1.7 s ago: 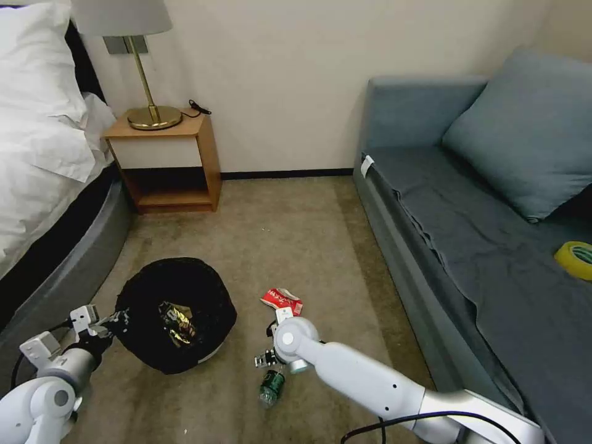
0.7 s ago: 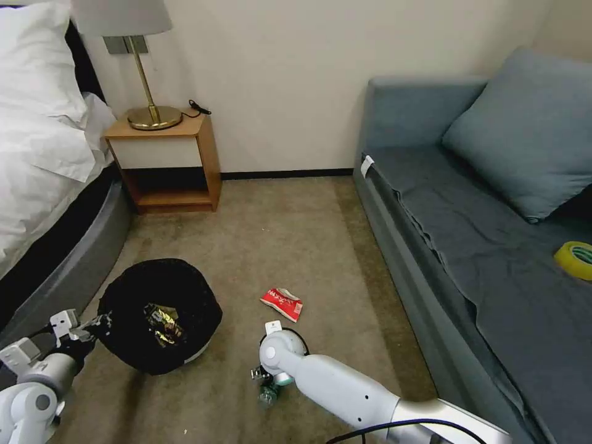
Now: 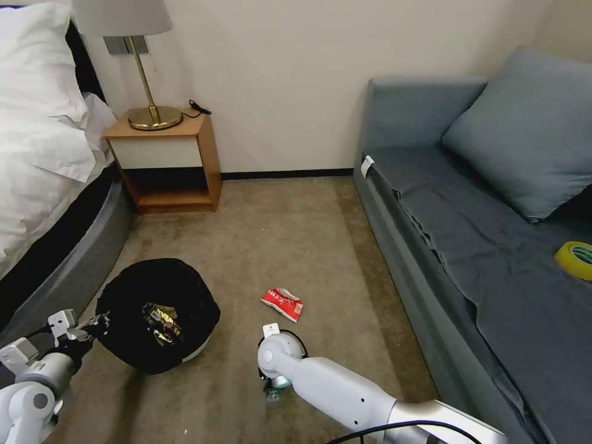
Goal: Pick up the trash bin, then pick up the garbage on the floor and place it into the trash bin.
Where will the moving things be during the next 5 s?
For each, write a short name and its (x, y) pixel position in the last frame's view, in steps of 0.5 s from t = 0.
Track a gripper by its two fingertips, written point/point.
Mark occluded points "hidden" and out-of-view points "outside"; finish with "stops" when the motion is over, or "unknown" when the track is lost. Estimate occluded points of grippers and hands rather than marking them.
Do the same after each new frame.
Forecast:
trash bin with black liner: (158, 316) (167, 316) (180, 313) (189, 311) (187, 312) (184, 312) (183, 311) stops
plastic bottle with green label: (275, 380) (282, 308) (264, 238) (221, 217) (186, 262) (184, 288) (190, 303) (195, 315) (200, 314) stops
gold foil wrapper: (162, 323) (170, 323) (182, 321) (191, 318) (191, 319) (189, 321) (188, 320) stops
robot's left gripper: (112, 309)/(113, 308) (121, 307)/(122, 306) (138, 303)/(139, 302) (146, 299)/(148, 299) (144, 301)/(145, 300) (143, 302)/(144, 301) (142, 302)/(143, 301) (135, 300)/(137, 299) (139, 300)/(141, 299) (135, 300)/(136, 299) (132, 301)/(133, 300)
robot's right gripper: (279, 372)/(271, 374) (288, 321)/(283, 322) (281, 221)/(276, 222) (213, 216)/(207, 217) (189, 266)/(184, 269) (191, 291)/(177, 300) (206, 276)/(169, 300) (278, 227)/(240, 247) (349, 236)/(309, 249) (365, 259)/(323, 271) (360, 262)/(318, 274)

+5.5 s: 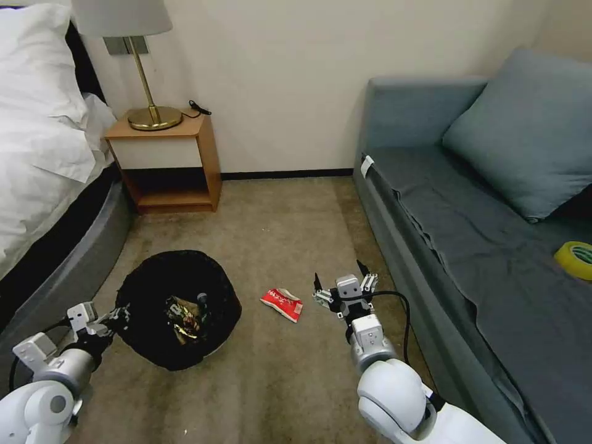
trash bin with black liner: (179, 310) (175, 311) (175, 311) (174, 309) (169, 309) (166, 308) (162, 308) (157, 309) (153, 309) stops
plastic bottle with green label: (203, 313) (199, 313) (200, 313) (199, 311) (195, 311) (192, 310) (189, 310) (185, 310) (182, 309) stops
red and white wrapper: (283, 304) (283, 305) (282, 310) (283, 316) (282, 323) (282, 333) (283, 339) stops
gold foil wrapper: (184, 319) (180, 319) (182, 320) (180, 319) (176, 318) (173, 317) (169, 318) (166, 318) (162, 317) stops
robot's left gripper: (131, 301)/(133, 300) (127, 302)/(128, 302) (129, 303)/(130, 302) (127, 302)/(128, 301) (122, 302)/(123, 301) (118, 302)/(119, 302) (114, 303)/(115, 302) (109, 304)/(110, 303) (103, 304)/(105, 303) stops
robot's right gripper: (359, 263)/(318, 276) (356, 263)/(315, 277) (354, 264)/(313, 279) (349, 265)/(309, 280) (345, 265)/(306, 281) (341, 266)/(303, 282) (334, 269)/(297, 285) (318, 268)/(284, 285) (287, 288)/(257, 306) (296, 318)/(270, 337) (302, 326)/(278, 345)

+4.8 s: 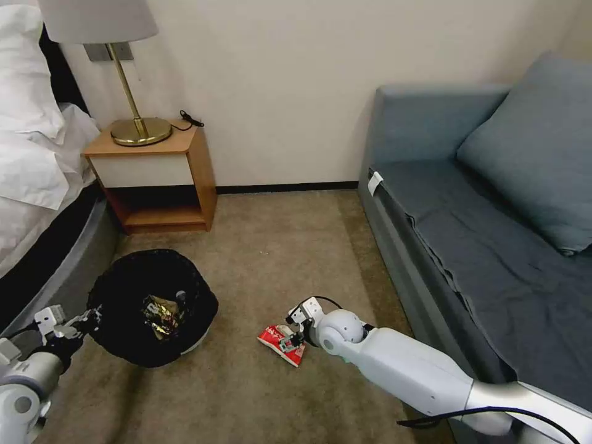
trash bin with black liner: (153, 308) (147, 310) (145, 310) (146, 310) (147, 311) (149, 311) (158, 309) (170, 310) (177, 310) stops
plastic bottle with green label: (181, 308) (177, 310) (175, 311) (175, 311) (176, 312) (178, 311) (186, 311) (196, 312) (203, 312) (204, 313) hidden
red and white wrapper: (283, 344) (283, 344) (283, 344) (282, 343) (282, 343) (283, 332) (290, 280) (260, 226) (192, 219) (174, 268) (176, 308)
gold foil wrapper: (161, 315) (156, 318) (154, 318) (154, 319) (154, 319) (156, 319) (164, 318) (175, 318) (182, 318) stops
robot's left gripper: (103, 303)/(105, 302) (97, 305)/(99, 305) (97, 305)/(99, 304) (100, 306)/(102, 305) (100, 306)/(101, 305) (101, 305)/(102, 305) (110, 302)/(112, 301) (126, 303)/(127, 302) (133, 301)/(134, 301) stops
robot's right gripper: (305, 326)/(280, 345) (307, 324)/(285, 343) (307, 327)/(286, 347) (304, 334)/(291, 348) (296, 343)/(294, 344) (296, 335)/(296, 335) (310, 282)/(309, 282) (286, 214)/(286, 214) (207, 231)/(207, 231) (200, 278)/(200, 278) (200, 286)/(187, 298)

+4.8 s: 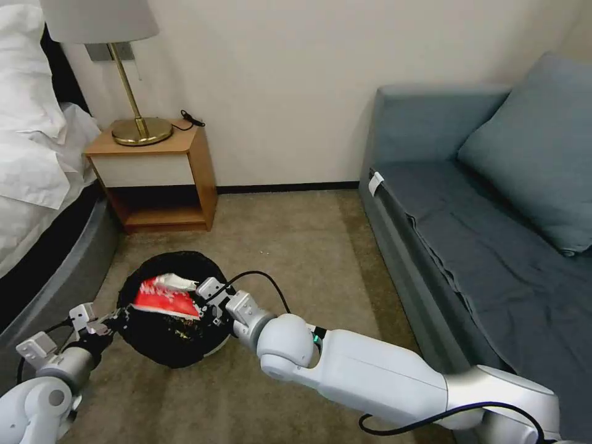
trash bin with black liner: (178, 310) (179, 310) (184, 312) (189, 317) (191, 322) (196, 325) (200, 328) stops
red and white wrapper: (167, 297) (190, 326) (194, 327) (199, 330) (200, 335) (204, 336) (207, 337) stops
gold foil wrapper: (182, 318) (183, 318) (188, 320) (192, 325) (194, 331) (197, 335) (200, 339) stops
robot's left gripper: (133, 302)/(134, 301) (134, 303)/(135, 302) (139, 304)/(140, 303) (144, 309)/(145, 308) (150, 317)/(151, 316) (159, 324)/(160, 323) (157, 327)/(162, 323) (151, 326)/(170, 314) (117, 297)/(154, 290) (135, 294)/(175, 291) (142, 325)/(187, 321)
robot's right gripper: (198, 287)/(191, 293) (207, 279)/(183, 302) (250, 245)/(215, 272) (321, 223)/(284, 242) (355, 236)/(314, 249) (378, 247)/(334, 258) (396, 263)/(348, 272) (401, 263)/(353, 271) (405, 263)/(357, 268) (413, 276)/(363, 279) (425, 287)/(372, 289)

